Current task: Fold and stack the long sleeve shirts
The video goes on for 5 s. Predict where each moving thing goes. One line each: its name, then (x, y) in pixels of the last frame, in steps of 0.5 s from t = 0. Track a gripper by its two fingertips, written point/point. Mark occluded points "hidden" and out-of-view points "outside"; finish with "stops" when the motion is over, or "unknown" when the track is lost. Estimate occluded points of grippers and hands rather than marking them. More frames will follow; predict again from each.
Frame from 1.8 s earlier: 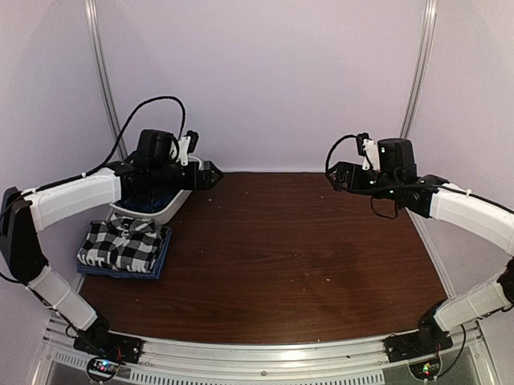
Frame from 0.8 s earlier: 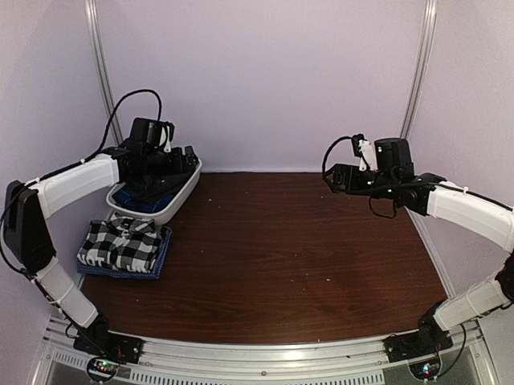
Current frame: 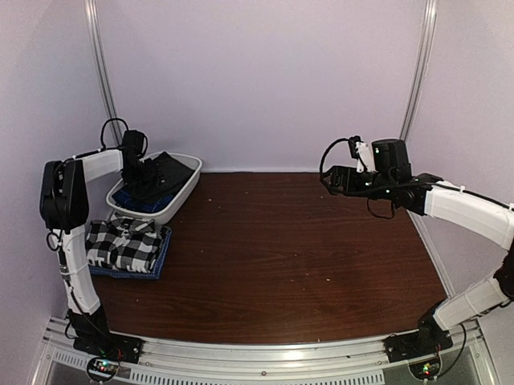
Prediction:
dark pinstriped shirt: (159, 177) (159, 177) (177, 163) (250, 159) (269, 194) (257, 218) (254, 223) (254, 223) (259, 221) (271, 221) (280, 226)
robot's left gripper: (138, 185)/(159, 175) (151, 180)/(153, 180) (178, 137)/(179, 137) (246, 92)/(246, 92) (259, 113)/(259, 113) (227, 192)/(243, 183) (209, 215)/(226, 207) (210, 222)/(226, 214) (218, 222)/(232, 216) (256, 235)/(266, 232) (244, 248)/(251, 246)
robot's right gripper: (321, 178)/(346, 181) (321, 178)/(346, 181) (320, 176)/(346, 180) (328, 157)/(355, 162) (339, 140)/(366, 147) (296, 215)/(323, 208) (262, 236)/(282, 223) (258, 232)/(269, 226) (275, 205)/(275, 205) (332, 202)/(332, 202) (346, 217)/(346, 217)

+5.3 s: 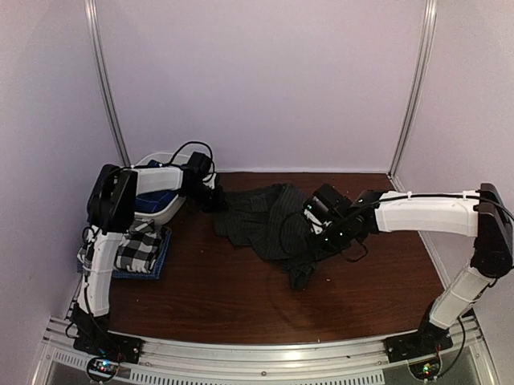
dark pinstriped shirt: (276, 229) (266, 244) (266, 247) (266, 247) (268, 242) (274, 233) (289, 245) (280, 256) (273, 268) (269, 264) (259, 248)
robot's left gripper: (224, 211)/(229, 209) (242, 201)/(249, 199) (226, 183)/(236, 180) (232, 209)/(241, 206) (240, 220)/(249, 218) (240, 214)/(249, 212) (243, 226)/(252, 224) (245, 232)/(255, 230) (241, 233)/(252, 232) (244, 221)/(253, 221) (250, 204)/(259, 205)
robot's right gripper: (314, 253)/(314, 253) (292, 250)/(310, 244) (248, 245)/(276, 228) (246, 277)/(270, 261) (262, 265)/(262, 265) (315, 208)/(315, 208) (352, 239)/(352, 239) (329, 274)/(329, 274) (309, 294)/(317, 291) (316, 258)/(338, 256) (325, 244)/(347, 245)

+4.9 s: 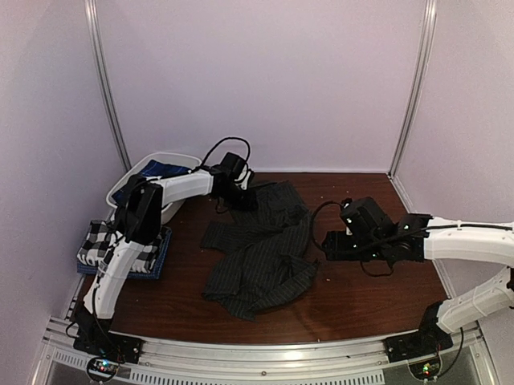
dark pinstriped shirt: (259, 249) (259, 245) (259, 243) (260, 243) (261, 243) (262, 243) (263, 244) (265, 246) (266, 258) (258, 269) (256, 271)
robot's left gripper: (248, 208)/(257, 208) (247, 197)/(259, 198) (224, 202)/(237, 202) (210, 256)/(227, 257) (216, 273)/(235, 279) (217, 281)/(233, 288) (225, 284)/(225, 284) (229, 266)/(229, 266) (234, 256)/(234, 256) (218, 301)/(223, 305) (219, 262)/(232, 266)
robot's right gripper: (323, 245)/(346, 246) (321, 240)/(345, 240) (292, 248)/(313, 244) (297, 271)/(317, 267) (302, 272)/(322, 270) (308, 275)/(325, 275) (312, 276)/(313, 276) (319, 278)/(319, 278) (328, 278)/(328, 278) (323, 285)/(342, 282) (324, 287)/(350, 286)

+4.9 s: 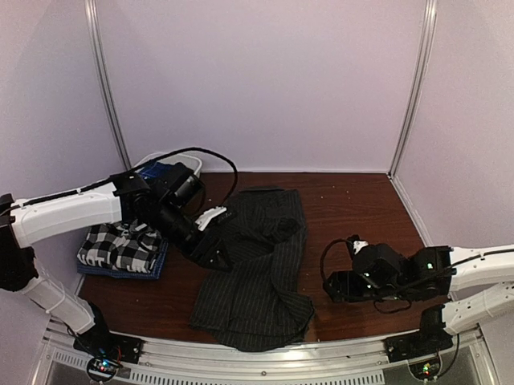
dark pinstriped shirt: (256, 271) (256, 271) (256, 271) (260, 265) (263, 260) (264, 257) (263, 257) (263, 257) (266, 256) stops
robot's left gripper: (219, 265)/(232, 270) (230, 246)/(245, 247) (245, 238)/(259, 239) (249, 230)/(263, 230) (247, 212)/(260, 210) (246, 212)/(261, 210) (234, 195)/(250, 193) (227, 251)/(241, 251) (231, 280)/(245, 283) (227, 281)/(243, 283) (209, 204)/(225, 202)
robot's right gripper: (324, 286)/(350, 284) (314, 298)/(338, 294) (297, 296)/(320, 290) (307, 310)/(308, 310) (326, 298)/(326, 298) (309, 313)/(327, 305) (296, 224)/(312, 224) (294, 229)/(299, 229) (302, 224)/(306, 225) (305, 221)/(310, 221) (307, 200)/(319, 200)

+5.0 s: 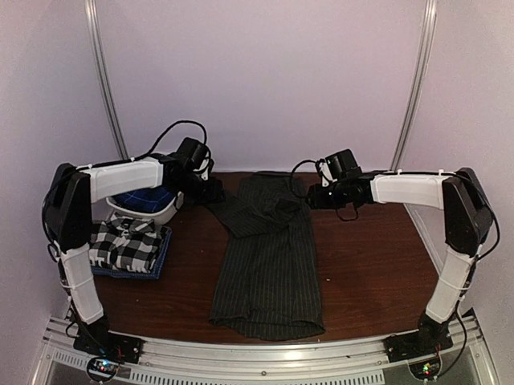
dark pinstriped shirt: (267, 256) (267, 256) (268, 256) (268, 256) (269, 256) (269, 257) (270, 258) (270, 258) (270, 257) (275, 252) (283, 244)
robot's left gripper: (209, 202)/(225, 200) (204, 196)/(222, 196) (207, 203)/(221, 203) (221, 197)/(221, 197) (252, 166)/(252, 166) (290, 233)/(290, 233) (288, 244)/(288, 244) (297, 230)/(297, 230) (298, 221)/(300, 222) (261, 181)/(270, 182) (255, 202)/(265, 201)
robot's right gripper: (306, 201)/(319, 201) (304, 203)/(317, 203) (303, 200)/(316, 200) (302, 195)/(315, 195) (300, 191)/(314, 191) (317, 187)/(333, 188) (302, 232)/(325, 227) (285, 247)/(306, 234) (296, 235)/(296, 235) (341, 181)/(341, 181) (391, 166)/(391, 167)

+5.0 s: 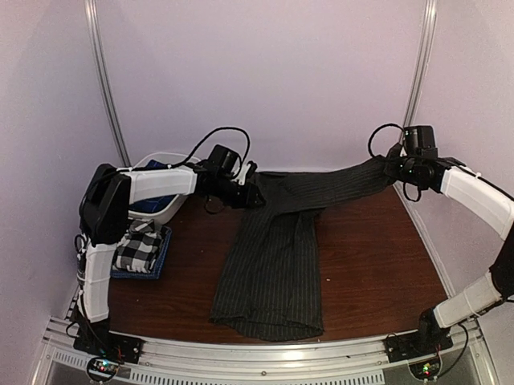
dark pinstriped shirt: (284, 243) (278, 247) (272, 252) (271, 251) (269, 247) (269, 246) (268, 245) (272, 245) (279, 245) stops
robot's left gripper: (255, 204)/(265, 204) (258, 201)/(270, 200) (264, 206)/(276, 204) (269, 197)/(270, 197) (234, 172)/(234, 172) (219, 165)/(219, 165) (199, 143)/(199, 143) (165, 140)/(165, 140) (158, 144)/(158, 144) (157, 140)/(157, 140) (174, 148)/(174, 148)
robot's right gripper: (391, 167)/(391, 167) (328, 172)/(329, 173) (279, 185)/(281, 186) (270, 185)/(275, 187) (301, 172)/(321, 178) (312, 198)/(330, 201) (318, 194)/(318, 194) (364, 185)/(364, 185) (377, 188)/(377, 188) (382, 188)/(385, 189) (375, 188)/(393, 195)

